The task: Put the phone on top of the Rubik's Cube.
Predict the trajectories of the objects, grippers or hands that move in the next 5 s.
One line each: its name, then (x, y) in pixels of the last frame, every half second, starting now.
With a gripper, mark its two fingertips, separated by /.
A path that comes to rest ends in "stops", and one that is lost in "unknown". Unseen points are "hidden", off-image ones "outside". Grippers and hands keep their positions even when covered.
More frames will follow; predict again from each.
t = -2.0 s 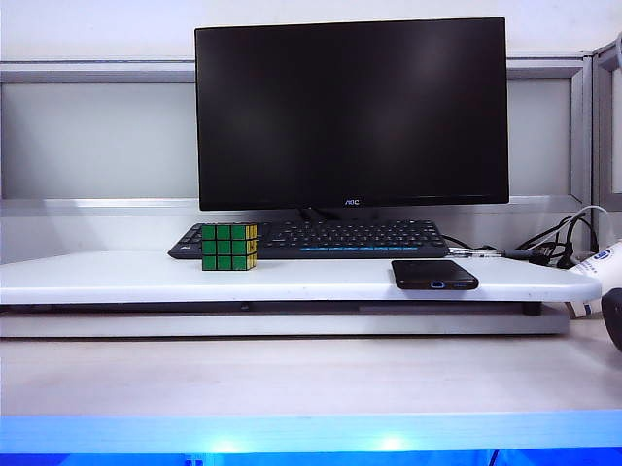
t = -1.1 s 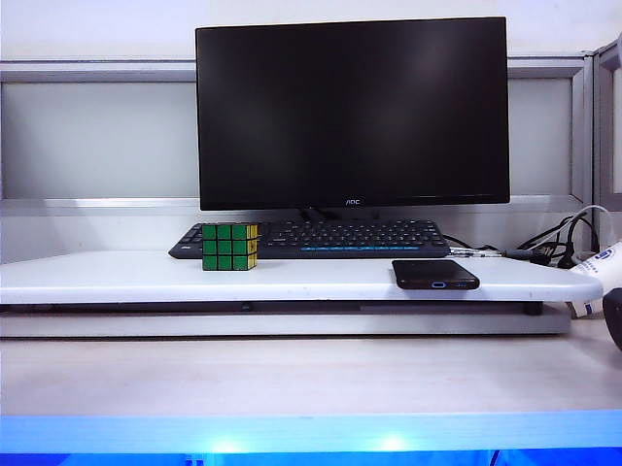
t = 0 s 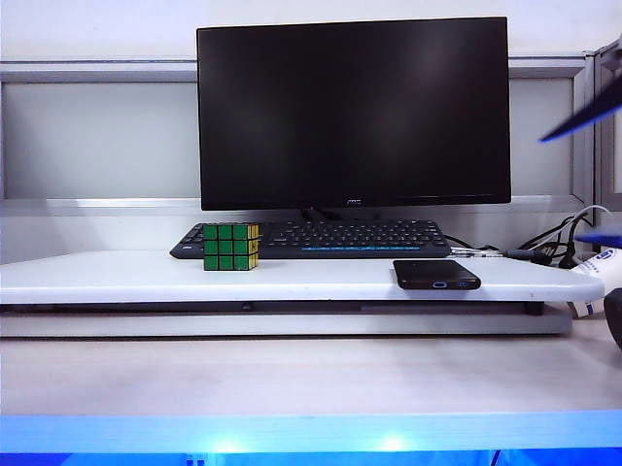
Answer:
black smartphone: (434, 274) (434, 274) (434, 274) (434, 274) (434, 274) (425, 265) (411, 240) (365, 190) (325, 158) (266, 174) (242, 197)
robot's right gripper: (543, 131)/(576, 223) (467, 186)/(490, 260) (471, 237)/(498, 302) (464, 254)/(486, 309) (444, 265)/(459, 300) (442, 269)/(444, 276) (431, 246)/(432, 252) (367, 175)/(367, 180) (329, 140)/(330, 145) (265, 169)/(266, 175) (251, 193)/(252, 198)

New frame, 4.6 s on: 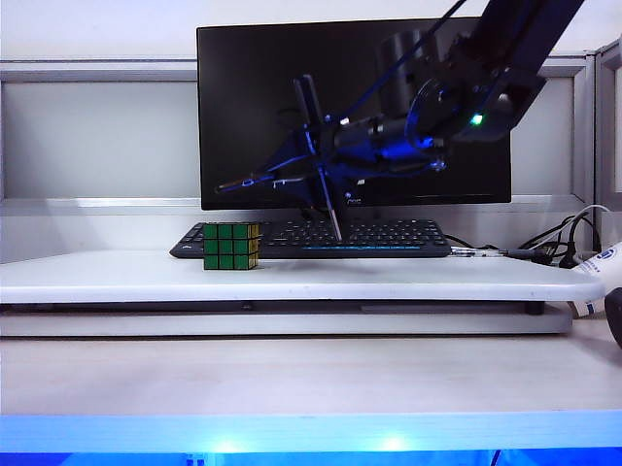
black smartphone: (250, 183) (240, 202) (231, 216) (229, 216) (233, 216) stops
robot's right gripper: (257, 177)/(259, 182) (252, 205)/(253, 210) (232, 204)/(233, 209) (234, 204)/(239, 222) (231, 190)/(238, 223) (224, 182)/(237, 241) (240, 193)/(255, 249) (281, 196)/(295, 249) (328, 199)/(341, 237) (358, 172)/(382, 193) (419, 154)/(445, 164)

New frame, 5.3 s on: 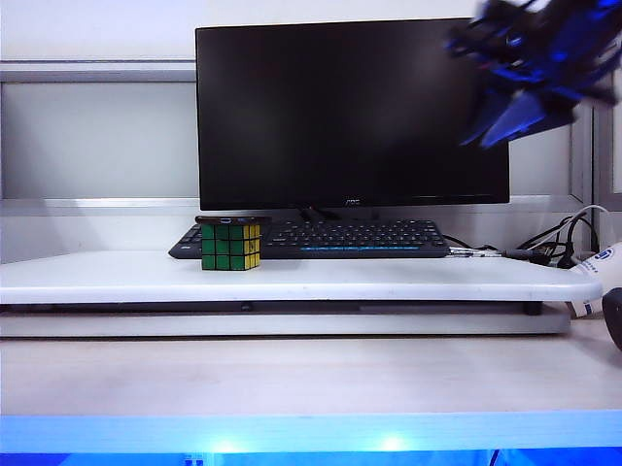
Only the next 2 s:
robot's right gripper: (463, 137)/(481, 143) (539, 95)/(539, 95) (606, 113)/(607, 113) outside outside

